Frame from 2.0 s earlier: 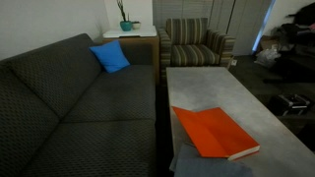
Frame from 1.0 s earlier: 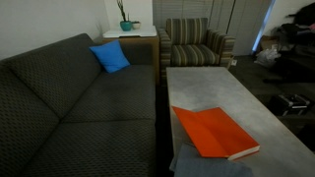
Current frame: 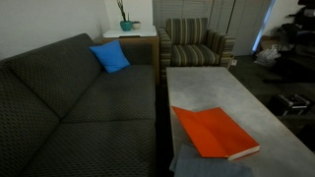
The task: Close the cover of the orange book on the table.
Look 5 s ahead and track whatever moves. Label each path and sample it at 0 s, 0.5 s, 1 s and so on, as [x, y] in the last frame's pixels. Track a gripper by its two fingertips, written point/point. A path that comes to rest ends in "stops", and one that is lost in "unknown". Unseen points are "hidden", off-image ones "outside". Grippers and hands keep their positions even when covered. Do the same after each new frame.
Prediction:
gripper: outside/[309, 27] outside/[308, 26] [305, 30]/[274, 37] [238, 61]/[218, 64] [223, 67]/[204, 70] [204, 75]/[187, 80] [186, 92]/[171, 98] [179, 101]/[164, 108] [176, 102]/[161, 110] [175, 125]/[159, 135] [174, 137]/[159, 146]

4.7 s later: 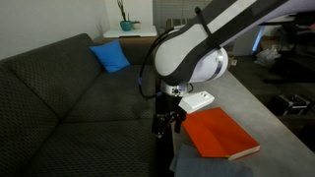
orange book: [218, 133] [220, 133] [222, 132] [224, 132] [227, 132] [228, 131] stops
gripper: [175, 132]/[160, 142] [173, 139]/[160, 146] [180, 146]/[176, 149] [196, 142]/[195, 143] [209, 124]/[209, 124] [220, 126]/[219, 126] [230, 127]/[229, 127] [242, 134]/[241, 134] [223, 125]/[223, 125] [213, 101]/[213, 101] [212, 88]/[211, 89]

